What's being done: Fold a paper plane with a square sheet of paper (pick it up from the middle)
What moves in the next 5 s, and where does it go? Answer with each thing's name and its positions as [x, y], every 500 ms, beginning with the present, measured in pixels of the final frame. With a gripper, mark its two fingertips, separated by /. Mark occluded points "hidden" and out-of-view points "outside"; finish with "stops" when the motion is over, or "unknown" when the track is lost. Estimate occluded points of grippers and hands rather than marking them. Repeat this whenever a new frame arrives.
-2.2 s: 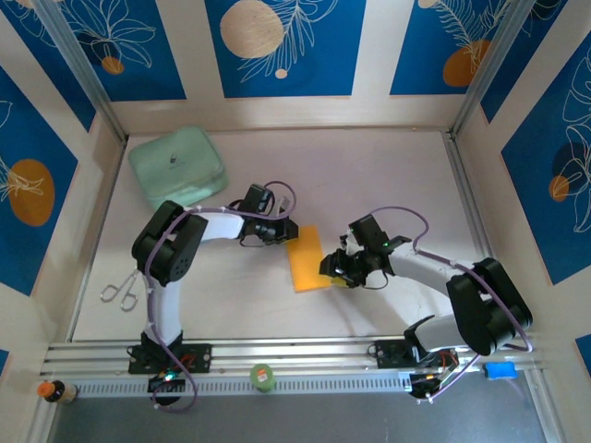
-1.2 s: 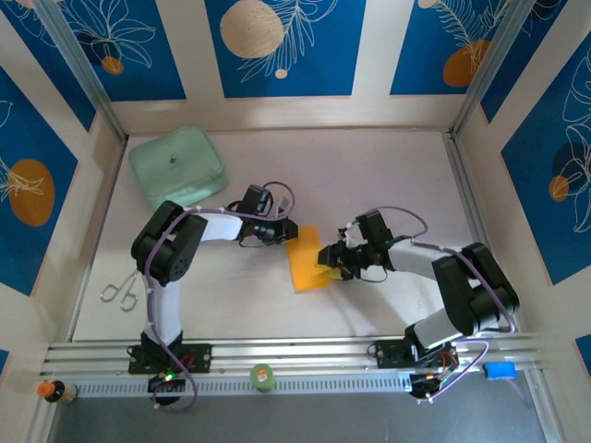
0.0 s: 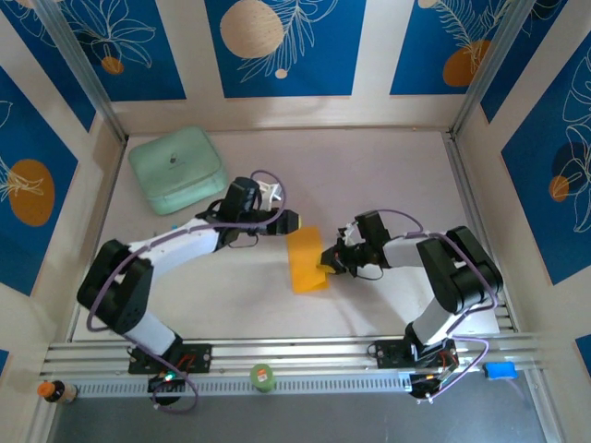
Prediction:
robot's left gripper: [292, 224]/[301, 224] [299, 262]/[307, 269] [312, 277]/[323, 293] [315, 273]/[325, 290] [314, 274]/[319, 282] [318, 279]/[318, 279] stops
robot's right gripper: [318, 265]/[318, 265] [316, 257]/[318, 259] [318, 257]/[318, 257] [319, 256]/[319, 256] [319, 257]/[319, 257] [321, 252]/[324, 255] [332, 252]/[336, 255] [328, 276]/[328, 276] [328, 279]/[328, 279] [328, 279]/[328, 279] [323, 280]/[323, 280]

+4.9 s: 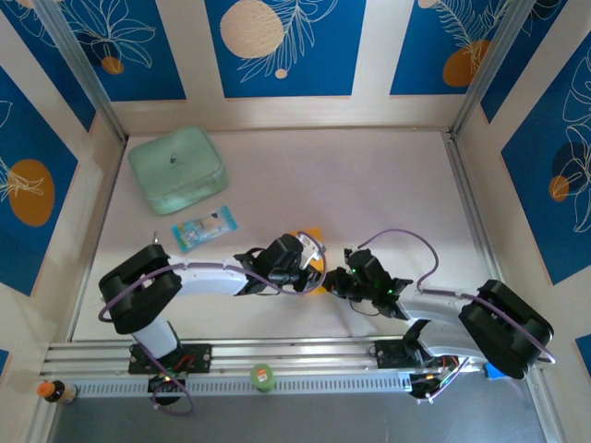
robot's left gripper: [318, 275]/[319, 275] [318, 274]/[319, 275] [315, 267]/[315, 267] [313, 268]/[313, 268] [308, 268]/[309, 269] [304, 267]/[305, 267] stops

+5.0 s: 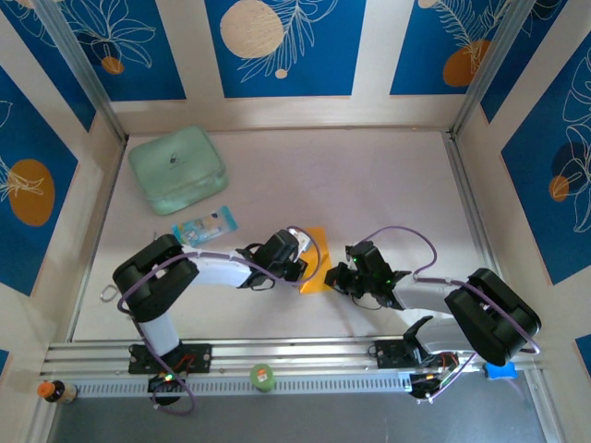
robot's right gripper: [327, 279]/[327, 279] [327, 279]/[327, 279] [327, 279]/[327, 279] [327, 279]/[327, 279] [330, 267]/[330, 267] [313, 266]/[314, 266] [312, 264]/[312, 265] [318, 267]/[318, 267] [320, 262]/[320, 262] [323, 251]/[323, 251] [329, 252]/[329, 252]

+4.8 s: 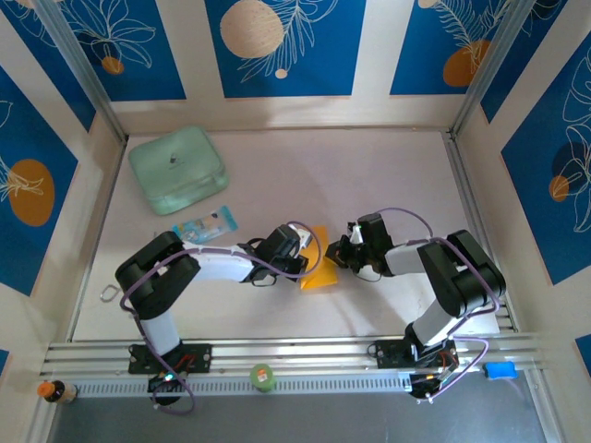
robot's left gripper: [303, 265]/[304, 265] [303, 265]/[303, 266] [303, 265]/[303, 266] [301, 256]/[309, 259] [322, 268]/[323, 268] [319, 277]/[320, 278] [316, 281]/[317, 281] [313, 284]/[314, 284] [312, 290]/[314, 290] [311, 292]/[312, 292] [312, 285]/[314, 285]

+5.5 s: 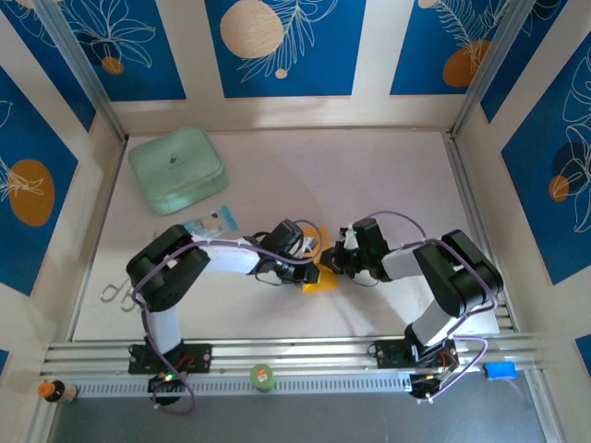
robot's left gripper: [316, 281]/[318, 281] [310, 286]/[312, 286] [301, 289]/[303, 289] [312, 279]/[313, 279] [311, 280]/[312, 280] [311, 280]/[311, 280] [311, 280]/[311, 280] [311, 280]/[312, 280] [311, 279]/[313, 279] [319, 274]/[321, 273] [313, 279]/[316, 278]
robot's right gripper: [320, 261]/[320, 261] [320, 261]/[320, 261] [320, 261]/[320, 261] [320, 261]/[320, 261] [318, 261]/[319, 261] [319, 266]/[319, 267] [333, 252]/[333, 252] [322, 255]/[322, 255] stops

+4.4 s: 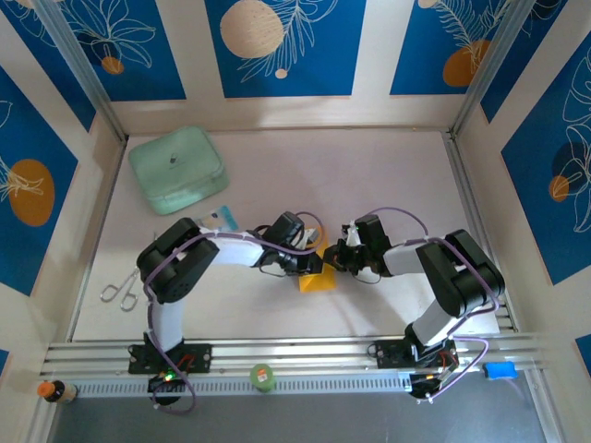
robot's left gripper: [321, 272]/[323, 272] [314, 277]/[318, 277] [302, 289]/[305, 289] [303, 278]/[305, 278] [307, 266]/[309, 266] [306, 271]/[307, 271] [306, 271]/[307, 271] [306, 271]/[307, 271] [307, 272]/[307, 272] [305, 272]/[309, 272] [298, 260]/[304, 260]
robot's right gripper: [322, 260]/[322, 260] [322, 259]/[323, 259] [323, 259]/[323, 259] [321, 254]/[322, 255] [328, 263]/[336, 267] [326, 280]/[335, 285] [325, 276]/[335, 281] [317, 255]/[326, 262] [322, 255]/[327, 260] [325, 256]/[325, 256] [317, 255]/[317, 255]

